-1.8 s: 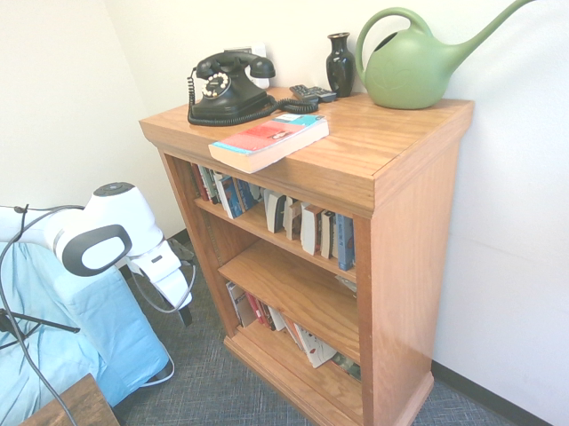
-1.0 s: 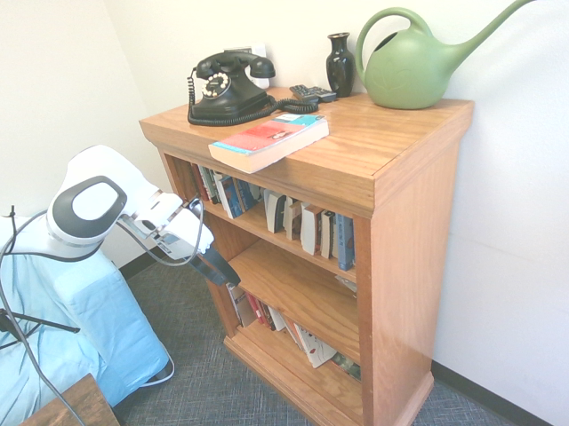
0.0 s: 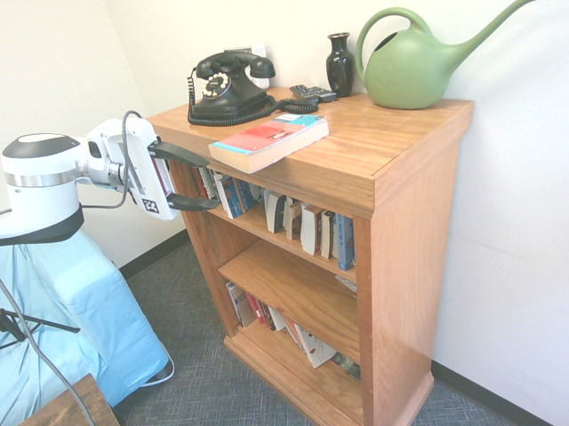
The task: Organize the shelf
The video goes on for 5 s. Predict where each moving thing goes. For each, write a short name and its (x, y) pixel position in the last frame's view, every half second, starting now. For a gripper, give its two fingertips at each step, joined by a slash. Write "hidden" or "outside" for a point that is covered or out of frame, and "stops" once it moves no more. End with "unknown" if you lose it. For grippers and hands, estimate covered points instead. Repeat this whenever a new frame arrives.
red and blue paperback book: (269, 142) (269, 142) (269, 142) (269, 142) (269, 142) (269, 143) (267, 142) (255, 141) (231, 140) (194, 177) (177, 214)
gripper: (204, 163)/(215, 200) (223, 142)/(231, 179) (238, 137)/(244, 174) (248, 128)/(253, 165) (253, 128)/(258, 164) (257, 138)/(260, 159) (257, 141)/(258, 149) (248, 143)/(250, 150) (223, 142)/(224, 148) (179, 181)/(181, 185) (166, 232)/(166, 233)

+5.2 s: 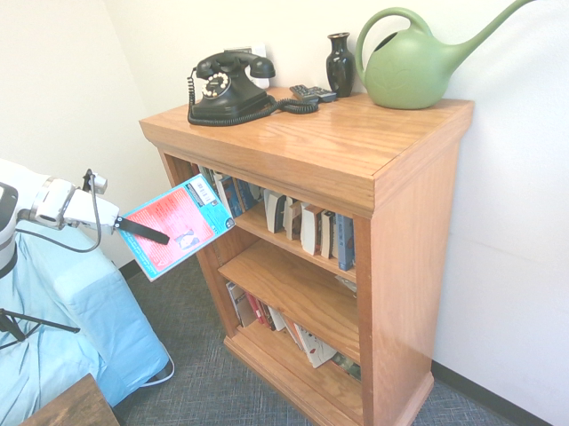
red and blue paperback book: (176, 227) (189, 234) (203, 224) (210, 224) (216, 221) (219, 213) (218, 205) (220, 205) (228, 202) (236, 200) (236, 200)
gripper: (167, 239)/(166, 239) (183, 244)/(181, 244) (196, 233)/(193, 233) (211, 234)/(207, 233) (211, 217)/(207, 217) (215, 204)/(211, 204) (214, 193)/(211, 193) (215, 196)/(212, 196) (232, 194)/(229, 194) (236, 190)/(233, 190) (236, 189)/(232, 189)

